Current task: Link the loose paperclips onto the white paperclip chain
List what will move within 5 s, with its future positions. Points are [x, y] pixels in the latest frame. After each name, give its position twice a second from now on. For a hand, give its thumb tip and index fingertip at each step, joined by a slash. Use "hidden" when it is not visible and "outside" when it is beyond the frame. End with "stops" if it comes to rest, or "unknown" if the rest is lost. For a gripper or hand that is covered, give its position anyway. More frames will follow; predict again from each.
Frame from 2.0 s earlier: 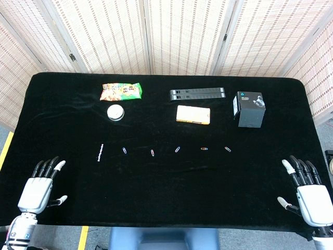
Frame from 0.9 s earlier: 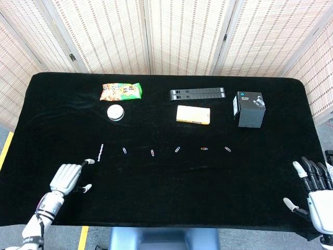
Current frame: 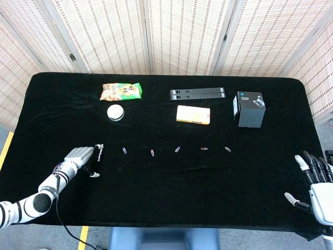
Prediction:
white beaded chain: [100, 153] [100, 153] [106, 155] [107, 159] [107, 159] [107, 159] [107, 159] [107, 159] [107, 159] [106, 159] [104, 156]
left robot hand: [99, 175]/[102, 147] [96, 176]/[99, 149] [101, 180]/[107, 152] [103, 179]/[109, 151] [114, 168]/[114, 156] [114, 162]/[114, 152] [114, 161]/[113, 153] [113, 161]/[113, 154] [112, 160]/[112, 155] [111, 159]/[111, 156] [109, 156]/[109, 153]

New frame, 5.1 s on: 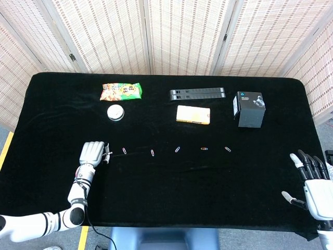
white beaded chain: [103, 155] [113, 147] [133, 148] [136, 149] [132, 149] [134, 151] [144, 161] [158, 171] [165, 171] [165, 166] [165, 166]
blue paperclip: [124, 151] [124, 151] hidden hidden hidden hidden hidden hidden hidden hidden [156, 167]
left robot hand: [109, 155]/[108, 152] [119, 148]/[118, 145] [139, 149]/[138, 146] [141, 149]/[141, 147] [139, 149]/[138, 147] [139, 152]/[139, 149] [149, 162]/[149, 159] [162, 174]/[163, 170] [170, 174]/[170, 171] [167, 180]/[174, 150] [138, 165]/[143, 131]
right robot hand: [282, 192]/[290, 154] [282, 192]/[290, 154] [288, 193]/[299, 154] [291, 194]/[302, 156] [290, 193]/[300, 155] [289, 193]/[300, 154] [297, 197]/[312, 157] [311, 205]/[330, 164] [319, 209]/[332, 169] [316, 206]/[332, 168] [302, 204]/[319, 166]

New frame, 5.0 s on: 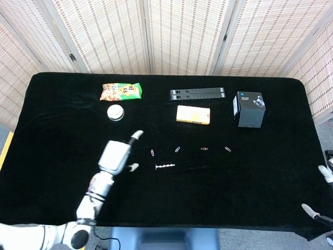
left robot hand: [138, 165]/[143, 131] [81, 171]/[79, 140] [52, 174]/[45, 143] [40, 175]/[30, 145] [28, 175]/[13, 145] [14, 173]/[1, 145] [3, 171]/[0, 145] outside outside outside outside
right robot hand: [302, 204]/[319, 166] [260, 188]/[259, 165] [216, 174]/[211, 161] [186, 170]/[182, 161] [177, 170]/[175, 164] [173, 168]/[171, 164] [170, 168]/[168, 164] [169, 166]/[168, 163] stops

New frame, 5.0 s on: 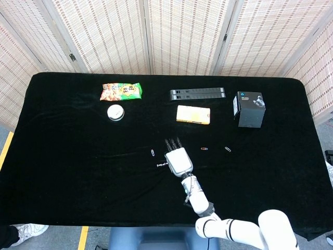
white beaded chain: [166, 164] [169, 160] [182, 151] [199, 145] [195, 147] [189, 149] [185, 147] [189, 146] [210, 143] [234, 147] [241, 149]
blue paperclip: [158, 166] [160, 163] [174, 153] [190, 147] [187, 150] [181, 152] [177, 149] [181, 148] [201, 144] [225, 147] [232, 149]
white paperclip: hidden hidden [177, 149] [177, 149] [177, 149] [177, 149] [176, 147] [180, 146] [201, 143] [224, 146] [231, 148]
left robot hand: outside outside [1, 172]/[0, 146] [3, 171]/[0, 145] [2, 170]/[0, 144] outside outside outside outside [7, 170]/[0, 144] [12, 168]/[0, 142]
right robot hand: [169, 165]/[168, 161] [172, 161]/[171, 158] [186, 152]/[185, 148] [202, 146]/[201, 143] [197, 149]/[196, 146] [190, 151]/[189, 148] [186, 148]/[185, 145] [191, 147]/[190, 144] [215, 144]/[214, 141] [238, 148]/[238, 144] [245, 151]/[245, 148]

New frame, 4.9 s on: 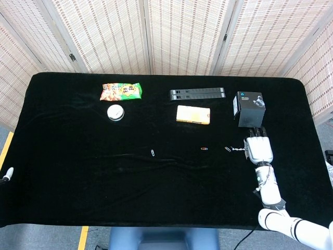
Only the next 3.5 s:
white beaded chain: [241, 149] [239, 149] [240, 149] [241, 161] [236, 174] [230, 178] [227, 178] [227, 178]
blue paperclip: [233, 149] [230, 149] [231, 149] [232, 161] [226, 175] [223, 181] stops
white paperclip: [232, 148] [230, 147] [231, 146] [231, 158] [225, 172] [220, 178] [217, 180] [217, 180]
white paperclip: [228, 149] [228, 149] [229, 149] [230, 162] [224, 176] [220, 181] stops
left robot hand: [12, 168]/[0, 142] [12, 167]/[0, 142] [11, 168]/[0, 142] [11, 168]/[0, 142] [11, 169]/[0, 143] [12, 169]/[0, 143] [24, 173]/[14, 145] [37, 177]/[30, 148]
right robot hand: [246, 151]/[246, 147] [243, 151]/[243, 147] [244, 150]/[244, 147] [245, 162]/[245, 159] [240, 176]/[239, 172] [236, 182]/[233, 166] [254, 184]/[255, 152] [276, 184]/[283, 151]

